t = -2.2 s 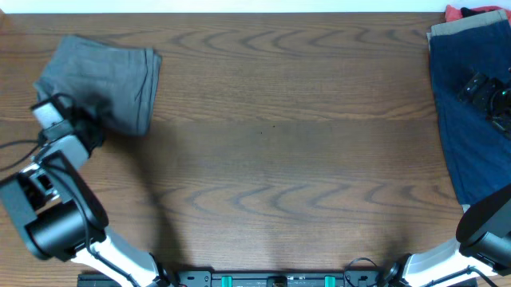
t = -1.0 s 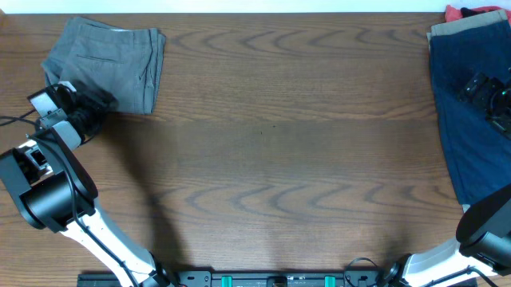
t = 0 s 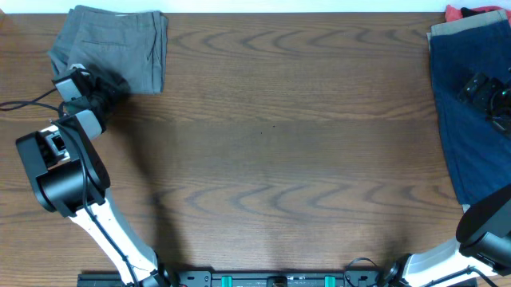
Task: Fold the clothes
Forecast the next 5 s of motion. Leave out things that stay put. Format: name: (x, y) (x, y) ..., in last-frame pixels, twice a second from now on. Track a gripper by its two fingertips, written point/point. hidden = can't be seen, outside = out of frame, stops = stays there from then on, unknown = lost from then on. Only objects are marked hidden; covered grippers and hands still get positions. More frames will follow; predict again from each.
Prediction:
robot's left gripper: (115, 84)/(116, 83) (112, 84)/(122, 70) (99, 98)/(109, 78) (94, 118)/(106, 86) (117, 148)/(140, 122) (118, 170)/(151, 151) (117, 174)/(151, 154) (162, 163)/(198, 168) (161, 161)/(200, 168) (150, 160)/(190, 163) (139, 163)/(180, 160)

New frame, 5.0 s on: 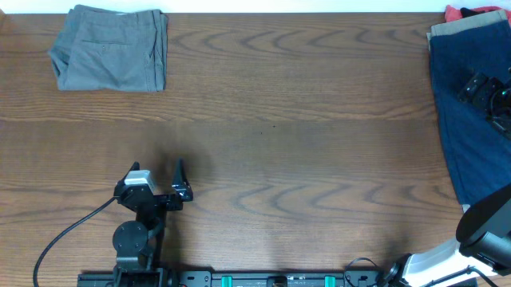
robot's right gripper: (460, 95)/(494, 121) (460, 95)/(494, 121) (460, 95)/(494, 121) (460, 95)/(494, 121) (462, 67)/(508, 90) (460, 109)/outside (442, 167)/(504, 170) (383, 171)/(429, 161) (365, 164)/(405, 155) (365, 159)/(404, 153) (368, 155)/(408, 152)

